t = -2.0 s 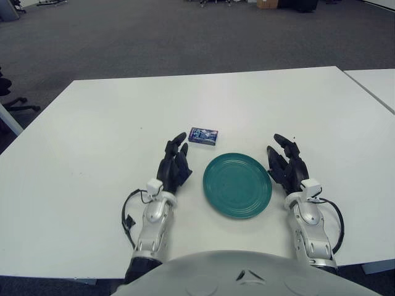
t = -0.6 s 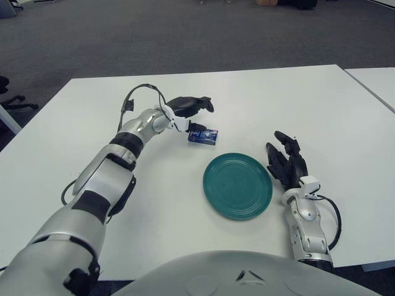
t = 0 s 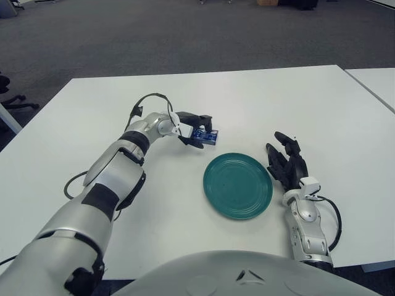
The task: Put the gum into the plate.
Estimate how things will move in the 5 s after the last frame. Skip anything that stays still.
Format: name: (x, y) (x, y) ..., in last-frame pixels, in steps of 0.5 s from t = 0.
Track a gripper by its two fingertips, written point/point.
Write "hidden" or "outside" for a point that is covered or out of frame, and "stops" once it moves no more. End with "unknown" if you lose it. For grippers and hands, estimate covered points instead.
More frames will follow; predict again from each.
blue gum pack: (203, 136) (205, 134) (202, 129) (200, 126) (199, 123) (199, 123) (201, 127) (205, 132) (202, 137) stops
left gripper: (202, 147)/(209, 132) (205, 147)/(210, 130) (201, 144)/(204, 125) (202, 142)/(202, 123) (203, 141)/(200, 120) (204, 140)/(199, 120) (203, 141)/(202, 124) (202, 142)/(205, 128) (196, 146)/(203, 133) stops

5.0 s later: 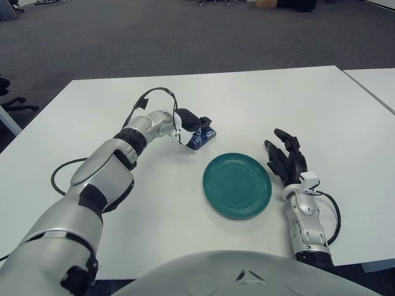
left gripper: (193, 147)/(204, 134) (197, 142)/(207, 124) (205, 132)/(214, 103) (210, 127)/(210, 96) (212, 127)/(203, 104) (213, 133)/(203, 116) (210, 136)/(201, 121) (206, 138)/(196, 124) (203, 140)/(194, 125) stops

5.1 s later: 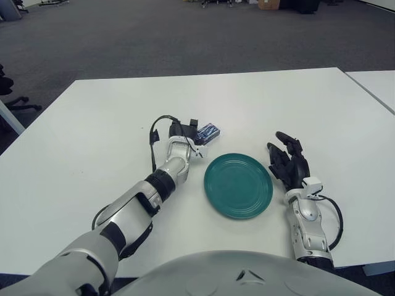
left gripper: (202, 141)/(194, 127) (203, 141)/(195, 127) (204, 141)/(196, 127) (204, 141)/(197, 126) (205, 141)/(199, 125) (208, 142)/(201, 126) (202, 136)/(197, 116) (196, 130)/(197, 107) (196, 132)/(201, 108) (198, 130)/(207, 104) (197, 128)/(212, 102)

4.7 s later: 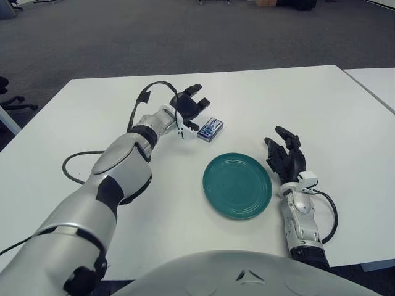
left gripper: (199, 129)/(209, 103) (196, 127)/(214, 101) (194, 128)/(220, 102) (199, 138)/(228, 113) (217, 136)/(230, 116) (218, 136)/(224, 124) (218, 134)/(221, 126) (218, 134)/(220, 126) (216, 133)/(220, 123) (214, 138)/(220, 128) (213, 142)/(219, 131)

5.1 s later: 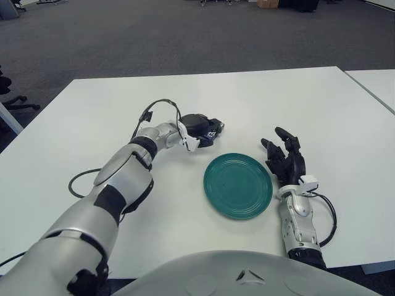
blue gum pack: (210, 131) (206, 135) (202, 139) (196, 144) (193, 147) (194, 152) stops
left gripper: (212, 143)/(219, 132) (207, 147)/(214, 135) (202, 150)/(210, 139) (185, 158)/(198, 146) (179, 165)/(194, 150) (177, 173)/(193, 155) (178, 173)/(193, 155) (182, 166)/(194, 145) (192, 143)/(195, 116) (202, 123)/(192, 100) (211, 129)/(197, 114)

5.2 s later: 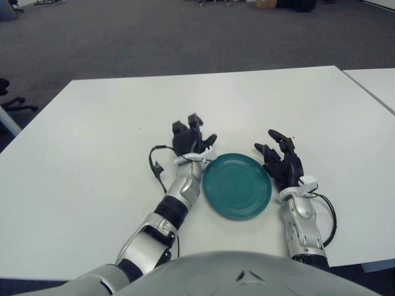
blue gum pack: (194, 152) (192, 151) (191, 152) (191, 153) (185, 159) (179, 170) (176, 179) stops
teal plate: (238, 186) (238, 186) (239, 185) (241, 183) (240, 180) (242, 181) (246, 183) stops
left gripper: (215, 136)/(201, 121) (218, 137)/(203, 124) (219, 138)/(204, 126) (220, 140)/(204, 128) (215, 147)/(200, 134) (212, 157)/(196, 143) (212, 164)/(195, 150) (208, 167)/(190, 151) (204, 168)/(185, 150) (198, 172)/(179, 152) (197, 177)/(180, 155)
right gripper: (256, 144)/(269, 131) (257, 147)/(271, 133) (259, 151)/(273, 137) (262, 155)/(275, 140) (265, 156)/(278, 142) stops

